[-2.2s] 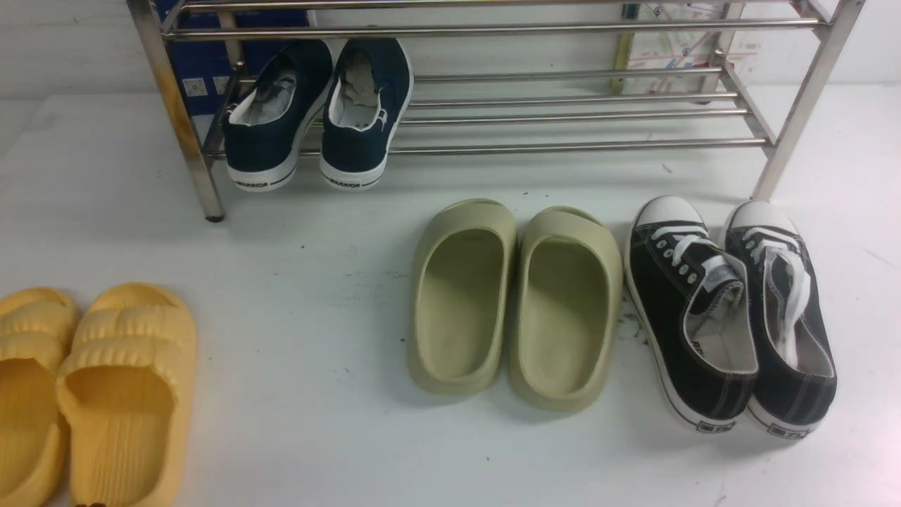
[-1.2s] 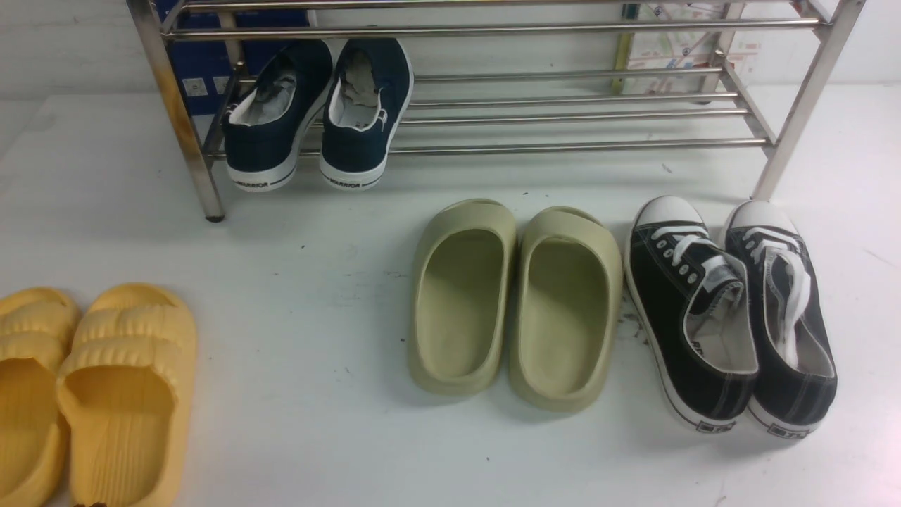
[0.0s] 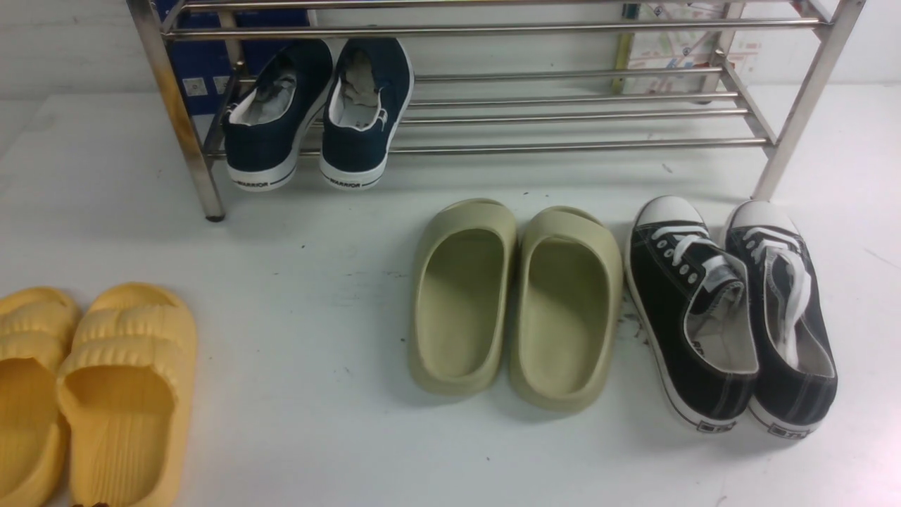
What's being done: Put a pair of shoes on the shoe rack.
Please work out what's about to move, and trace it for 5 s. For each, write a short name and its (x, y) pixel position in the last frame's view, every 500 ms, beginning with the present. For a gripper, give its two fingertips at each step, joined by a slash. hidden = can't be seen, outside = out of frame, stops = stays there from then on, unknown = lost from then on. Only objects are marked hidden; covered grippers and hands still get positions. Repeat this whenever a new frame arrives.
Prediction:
black lace-up sneaker: (690, 313) (690, 313) (690, 313) (699, 277) (695, 188) (625, 135) (624, 131) (671, 110) (644, 169) (621, 179) (611, 143)
olive green slipper: (566, 308) (566, 308) (566, 308) (566, 308) (566, 308) (566, 308) (566, 308) (566, 308) (566, 309) (567, 298) (568, 277)
robot's right gripper: outside (780, 310)/(818, 307) (670, 379)/(719, 363) (700, 388)/(702, 387) (677, 256)/(680, 255) (588, 221)/(591, 220) (580, 225)/(583, 224) (634, 166)/(637, 165) (609, 285)/(612, 284) (582, 224)/(584, 223) (578, 171)/(581, 170)

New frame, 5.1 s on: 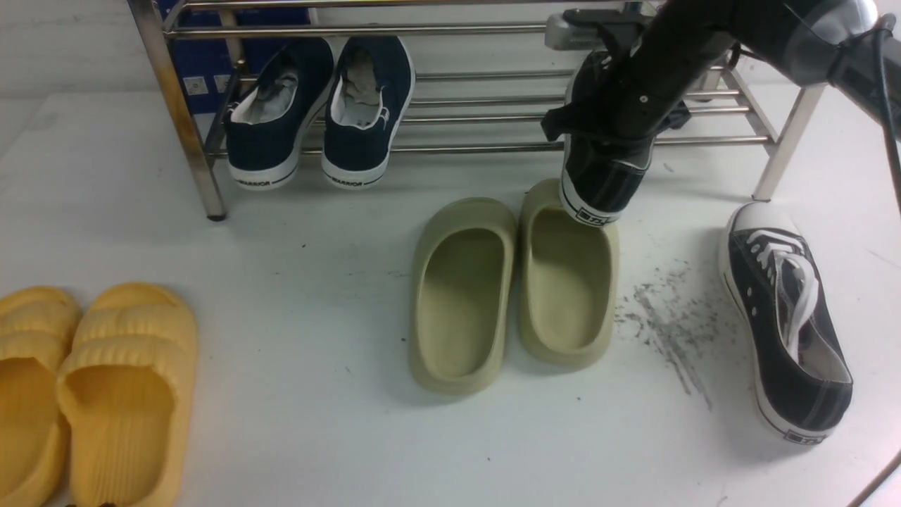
black lace-up sneaker: (610, 135) (602, 138) (625, 136) (614, 141) (610, 130) (607, 110) (591, 114) (588, 111) (588, 111) (582, 103) (574, 106)
olive green slipper: (569, 273) (569, 273) (569, 273) (541, 277) stops
olive green slipper: (463, 296) (463, 296) (463, 296) (441, 297) (433, 300) stops
robot's right gripper: (577, 170)/(579, 170) (577, 172)/(579, 172) (627, 159)/(629, 159) (586, 195)/(588, 194) (588, 178)/(590, 177) (585, 153)/(587, 152) (575, 145)/(596, 137) (618, 122)/(638, 118) (636, 174)/(636, 174) (620, 153)/(620, 153) (604, 145)/(604, 145)

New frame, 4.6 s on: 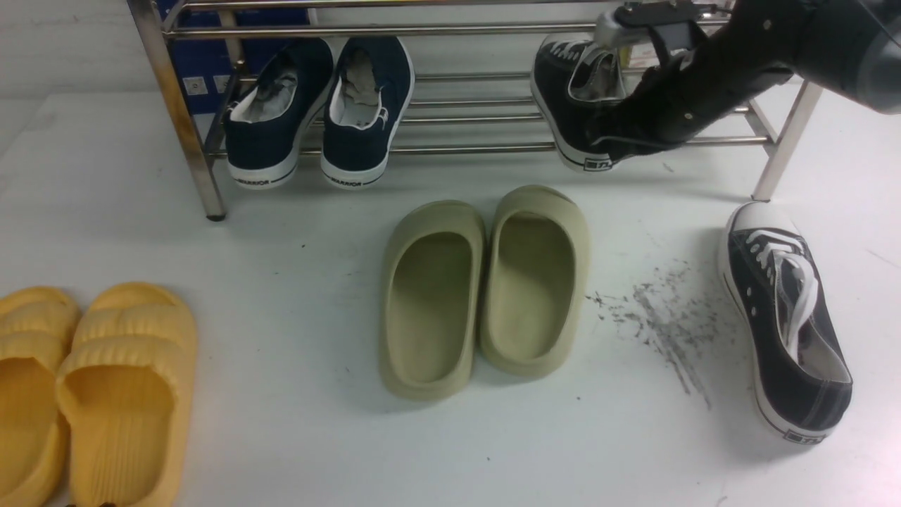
black lace-up sneaker: (786, 323) (786, 323) (786, 323) (786, 323) (791, 317) (804, 303) (770, 249) (710, 175) (678, 123) (666, 110) (659, 108)
robot's right gripper: (614, 149)/(614, 149) (604, 150)/(604, 150) (745, 135)/(758, 132) (814, 334)/(866, 329) (757, 390)/(802, 383) (796, 403)/(802, 401) (763, 255)/(769, 252) (702, 245)/(707, 242) (659, 180)/(663, 177) (648, 171)/(653, 169) (639, 160)/(655, 151)

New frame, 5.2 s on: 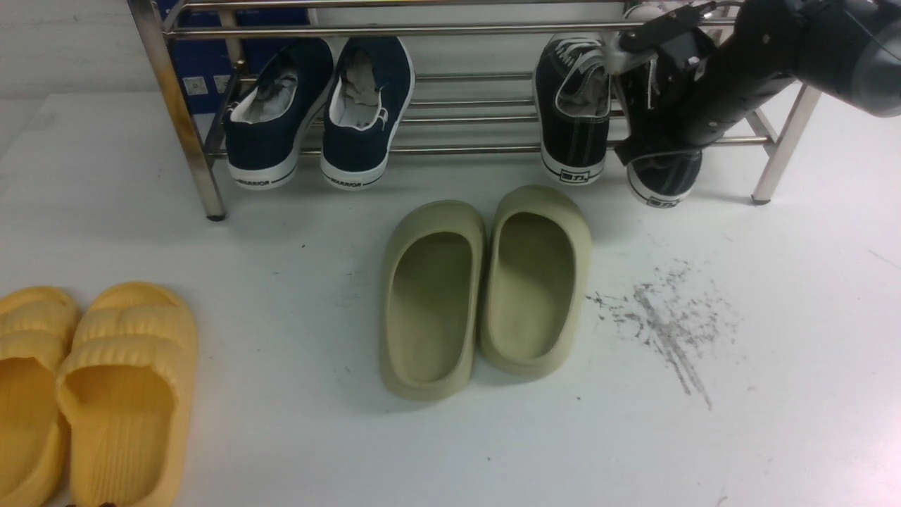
robot's right gripper: (634, 160)/(658, 147) (657, 115)/(687, 103) (692, 226)/(692, 226) (669, 188)/(669, 188) (686, 159)/(686, 159) (666, 181)/(666, 181) (665, 140)/(666, 140) (816, 118)/(818, 118) outside outside outside

